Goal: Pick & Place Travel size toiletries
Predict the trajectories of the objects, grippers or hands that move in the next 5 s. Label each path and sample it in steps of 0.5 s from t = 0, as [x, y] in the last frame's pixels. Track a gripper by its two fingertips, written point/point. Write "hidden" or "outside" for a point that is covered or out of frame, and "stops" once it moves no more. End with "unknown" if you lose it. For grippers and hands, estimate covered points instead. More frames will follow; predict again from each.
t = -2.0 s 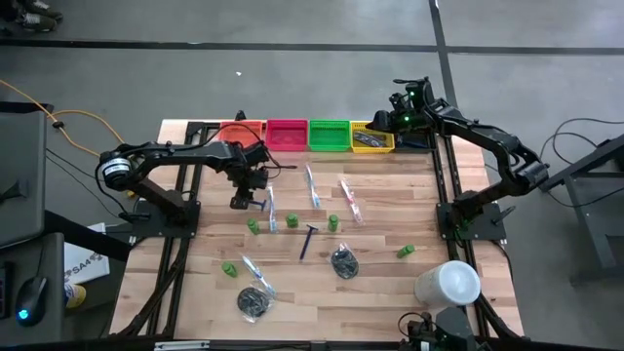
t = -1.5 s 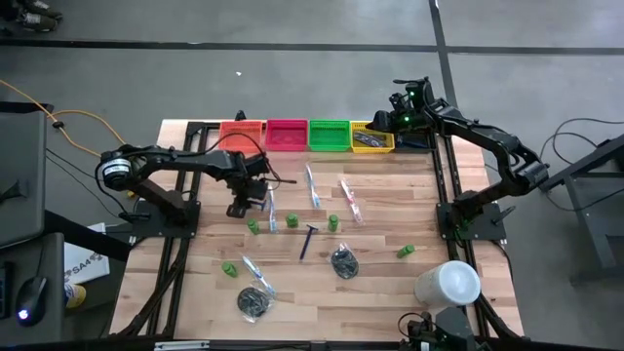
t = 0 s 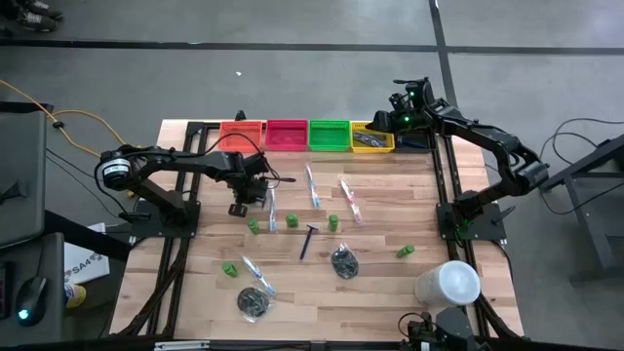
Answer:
blue disposable razor: [253, 202] [269, 162] [285, 121] [294, 107] [298, 109] [303, 110] [310, 109] [331, 104] hidden hidden hidden
robot's left gripper: [254, 203]/[253, 205] [261, 190]/[261, 192] [290, 113]/[291, 115] [299, 103]/[299, 105] [302, 109]/[302, 110] [304, 114]/[304, 116] [305, 116]/[305, 121] [297, 103]/[300, 114] [294, 104]/[297, 114] stops
robot's right gripper: [366, 126]/[371, 128] [365, 128]/[369, 128] [343, 127]/[345, 118] [320, 120]/[322, 112] [300, 124]/[301, 116] [296, 130]/[296, 124] [296, 131]/[296, 130] [326, 115]/[327, 114] [404, 114]/[405, 113] [418, 134]/[419, 134] [426, 135]/[427, 134]

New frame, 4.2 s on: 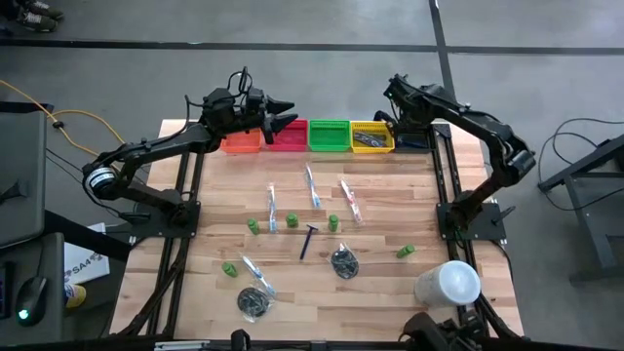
robot's left gripper: [294, 105]/[297, 115] [295, 108]/[298, 118] [295, 109]/[298, 119] [295, 110]/[298, 120] [295, 110]/[298, 120] [295, 111]/[298, 120] [297, 122]/[301, 130] [289, 142]/[298, 150] [291, 169]/[302, 177] [298, 195]/[309, 203] [306, 219]/[318, 226]
robot's right gripper: [414, 121]/[415, 121] [424, 137]/[425, 137] [426, 137]/[427, 135] [424, 139]/[427, 135] [419, 133]/[425, 128] [400, 130]/[408, 127] [388, 115]/[395, 112] [390, 103]/[396, 99] [393, 112]/[397, 108] [399, 126]/[403, 122] [398, 136]/[401, 131]

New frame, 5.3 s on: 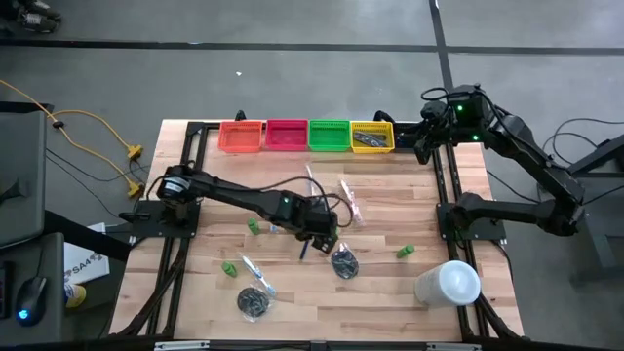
dark blue disposable razor: [307, 241] [307, 241] [307, 241] hidden hidden hidden [336, 207] [357, 178] [361, 177] [365, 175] [367, 173]
robot's left gripper: [308, 231]/[321, 239] [300, 246]/[314, 253] [297, 250]/[310, 256] [298, 252]/[307, 257] [301, 255]/[303, 256] [304, 252]/[305, 253] [318, 220]/[319, 221] [352, 185]/[353, 187] [355, 178]/[356, 180] [357, 185]/[358, 187] [357, 186]/[357, 189]
robot's right gripper: [398, 137]/[402, 132] [398, 137]/[401, 131] [398, 137]/[401, 132] [398, 138]/[401, 132] [398, 138]/[401, 132] [399, 139]/[402, 133] [394, 165]/[394, 159] [380, 174]/[378, 169] [367, 173]/[365, 165] [359, 183]/[355, 170] [356, 179]/[355, 178]

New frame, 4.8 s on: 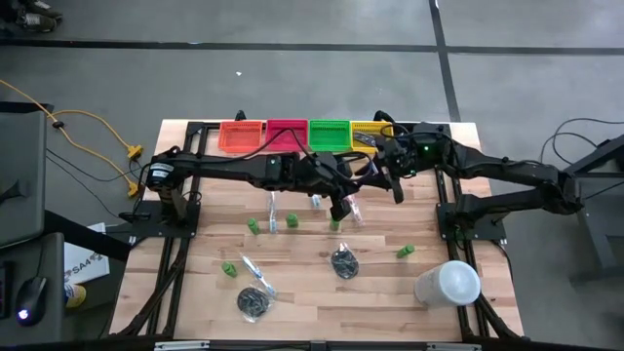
dark blue disposable razor: [366, 174] [369, 168] [378, 148] [399, 125] hidden hidden hidden [411, 138] stops
robot's left gripper: [357, 186]/[358, 188] [355, 184]/[358, 192] [335, 172]/[341, 184] [311, 159]/[318, 172] [292, 150]/[299, 162] [287, 151]/[294, 163] [283, 152]/[290, 164] [283, 152]/[290, 164] [283, 152]/[290, 164] [282, 152]/[289, 164] [277, 154]/[285, 166]
robot's right gripper: [356, 180]/[354, 175] [356, 178]/[355, 177] [363, 152]/[364, 151] [410, 114]/[411, 113] [418, 125]/[419, 124] [421, 133]/[426, 127] [422, 161]/[430, 155] [437, 200]/[441, 191] [434, 226]/[434, 217] [410, 237]/[414, 228] [396, 243]/[400, 234]

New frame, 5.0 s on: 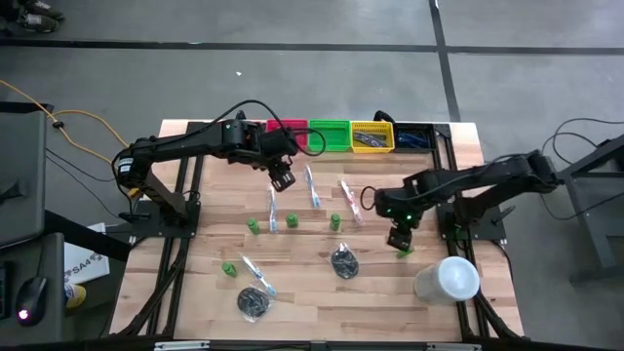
small green bottle: [406, 251] [406, 251] hidden hidden hidden hidden [401, 253] [401, 253] hidden hidden [390, 227]
white plastic container: [447, 281] [447, 281] [454, 297] [456, 303] stops
robot's left gripper: [277, 154]/[285, 166] [271, 156]/[276, 168] [271, 156]/[275, 169] [272, 156]/[276, 169] [270, 156]/[274, 170] [268, 157]/[272, 170] [268, 157]/[272, 170] [268, 157]/[272, 170] [268, 157]/[273, 170] [268, 157]/[273, 170] [277, 154]/[283, 166]
robot's right gripper: [396, 243]/[400, 234] [395, 232]/[406, 230] [401, 262]/[413, 263] [400, 267]/[412, 267] [394, 265]/[405, 266] [398, 265]/[416, 266] [394, 253]/[419, 253] [392, 249]/[412, 247] [401, 247]/[412, 245] [398, 244]/[407, 240] [385, 217]/[391, 209]

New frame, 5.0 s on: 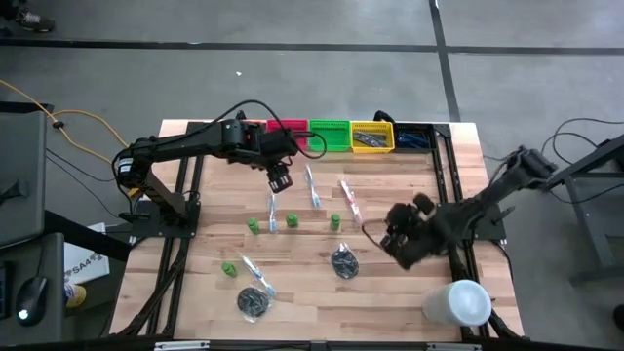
small green bottle: [390, 227] [370, 182] [354, 142] [339, 142] [334, 143] [332, 151] [333, 154] [326, 163] [307, 185] [288, 206] [277, 219]
wrapped blue toothbrush: [313, 186] [313, 186] [313, 186] [313, 186] [313, 186] [313, 186] [313, 186] [320, 185] [337, 181] [354, 178] [364, 175]
wrapped pink toothbrush: [351, 200] [351, 200] [351, 200] [351, 200] [351, 200] [351, 200] [351, 200] [357, 199] [371, 197] [385, 195] [393, 194]
robot's left gripper: [277, 154]/[283, 166] [303, 127]/[308, 139] [329, 110]/[331, 121] [342, 115]/[346, 130] [344, 127]/[347, 142] [344, 128]/[348, 143] [345, 136]/[348, 148] [347, 141]/[348, 149] [346, 144]/[347, 149] [332, 146]/[333, 148] [282, 174]/[286, 187]
robot's right gripper: [385, 217]/[391, 209] [357, 183]/[361, 175] [341, 151]/[343, 145] [330, 151]/[331, 144] [327, 152]/[327, 144] [324, 161]/[324, 152] [324, 162]/[323, 154] [324, 164]/[324, 155] [326, 168]/[326, 155] [344, 158]/[348, 146] [353, 158]/[358, 146]

